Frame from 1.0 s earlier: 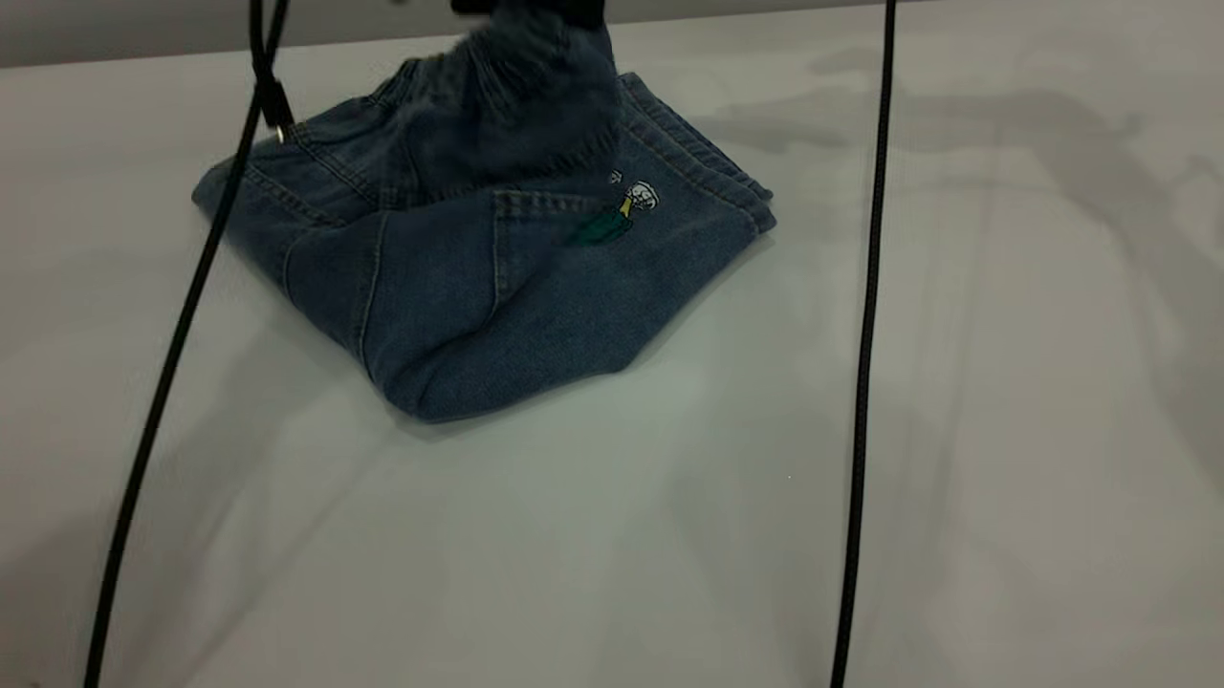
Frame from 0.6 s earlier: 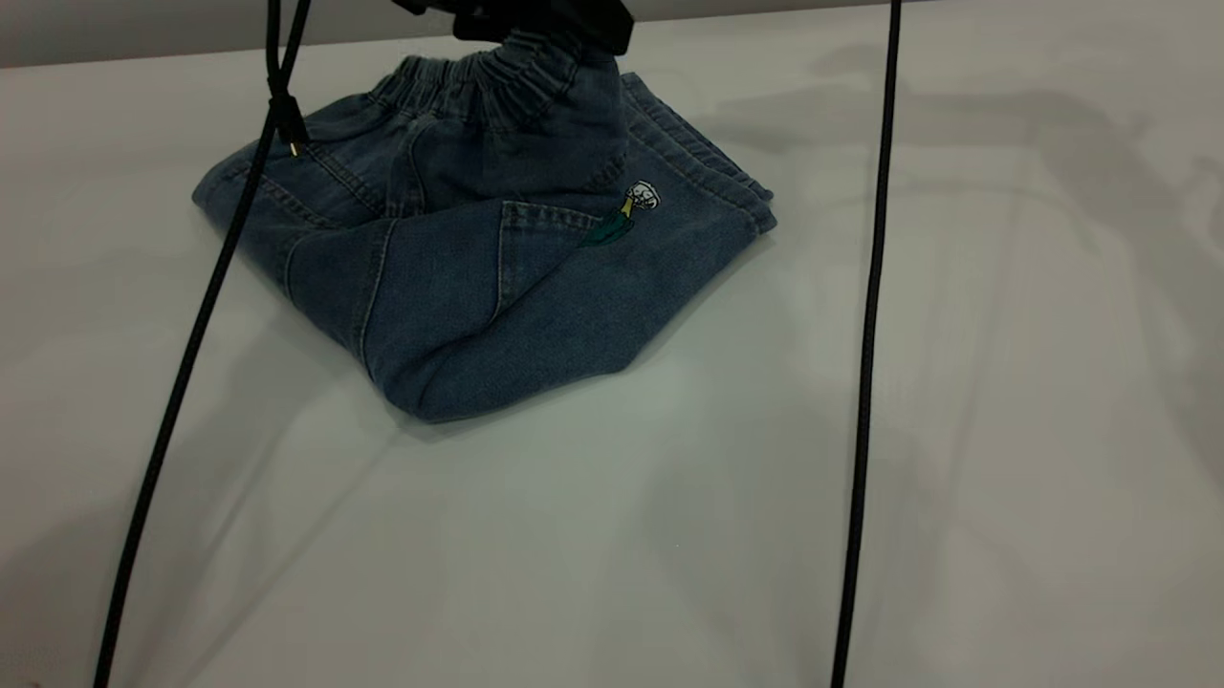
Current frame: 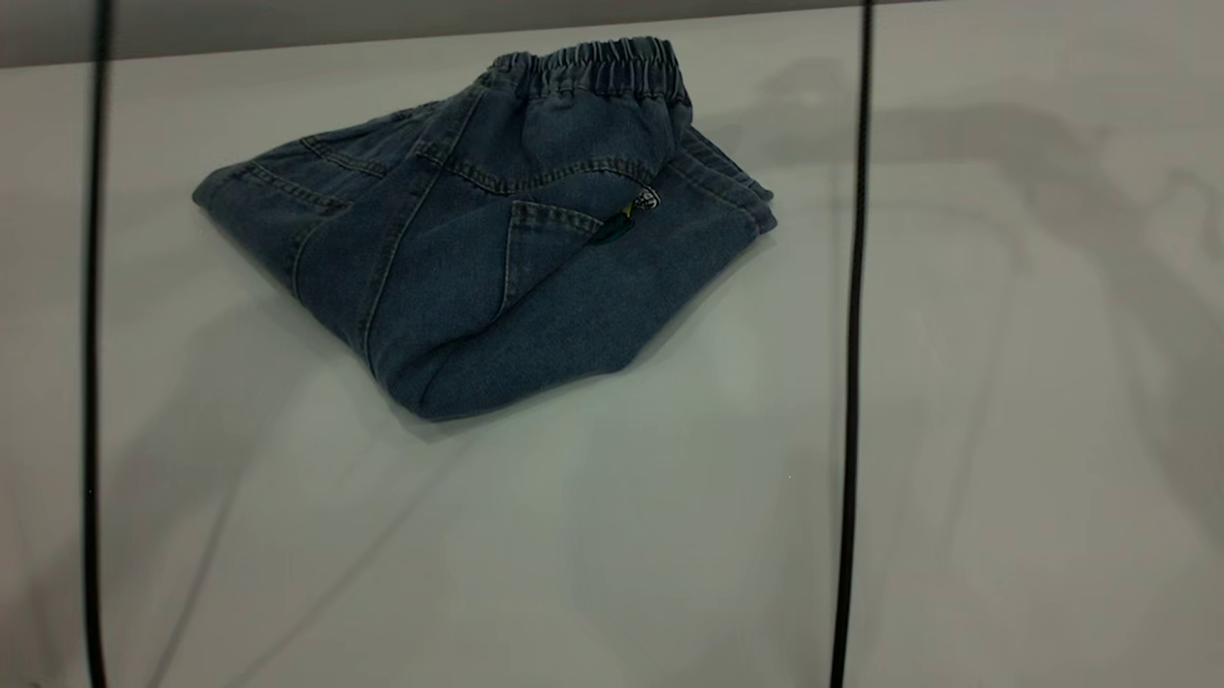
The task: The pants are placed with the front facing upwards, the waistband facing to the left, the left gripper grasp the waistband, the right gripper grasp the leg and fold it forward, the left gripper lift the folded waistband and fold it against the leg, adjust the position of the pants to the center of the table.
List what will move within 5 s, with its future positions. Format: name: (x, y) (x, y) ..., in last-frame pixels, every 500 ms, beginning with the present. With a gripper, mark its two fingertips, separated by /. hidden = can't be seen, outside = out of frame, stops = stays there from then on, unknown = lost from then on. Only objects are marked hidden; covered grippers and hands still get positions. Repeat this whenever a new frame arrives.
blue denim pants: (493, 231) (493, 231) (493, 231) (498, 232) (504, 233) (520, 249) (541, 274) (566, 284) (597, 267) stops
right gripper: outside (226, 32)/(363, 48) (272, 106)/(392, 80) (360, 154)/(472, 123) (454, 194)/(560, 168) (498, 225)/(601, 207) (508, 248)/(612, 243) (525, 243)/(626, 253) (556, 185)/(642, 219) outside outside

